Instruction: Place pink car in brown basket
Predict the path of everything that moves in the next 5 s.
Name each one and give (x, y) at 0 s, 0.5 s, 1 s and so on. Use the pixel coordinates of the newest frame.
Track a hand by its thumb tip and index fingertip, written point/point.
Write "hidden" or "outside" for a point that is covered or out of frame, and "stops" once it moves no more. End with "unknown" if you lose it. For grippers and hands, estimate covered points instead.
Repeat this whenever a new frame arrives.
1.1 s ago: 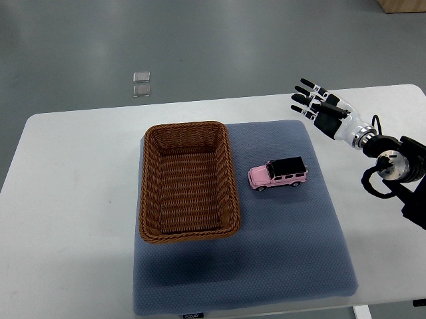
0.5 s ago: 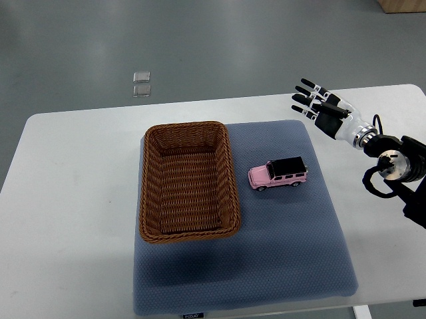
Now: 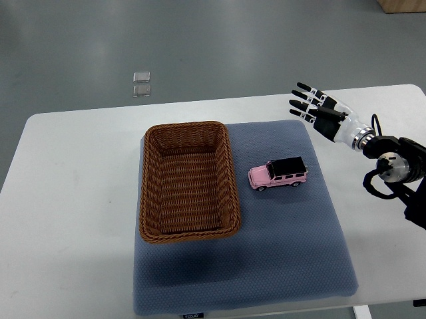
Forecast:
pink toy car: (278, 173) (278, 173) (278, 173) (278, 173) (278, 173) (277, 172) (266, 161) (248, 144) (231, 126) (196, 152) (191, 170)
black and white robot hand: (310, 112)/(298, 84) (300, 121)/(286, 87) (298, 142)/(280, 106) (296, 162)/(275, 126) (295, 183)/(270, 145) (292, 181)/(272, 153) (281, 171)/(263, 145) (263, 153)/(246, 127) (246, 136)/(229, 108) (215, 156)/(193, 126) (214, 165)/(186, 128)

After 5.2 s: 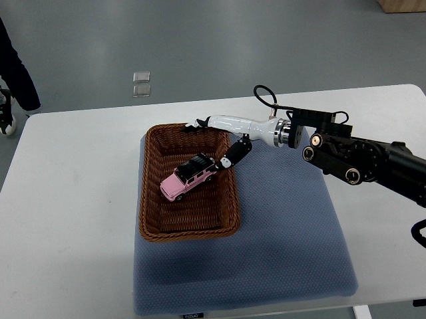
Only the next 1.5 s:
black and white robot hand: (214, 169)/(183, 130) (249, 110)/(252, 79) (295, 101)/(283, 80) (298, 111)/(289, 91)

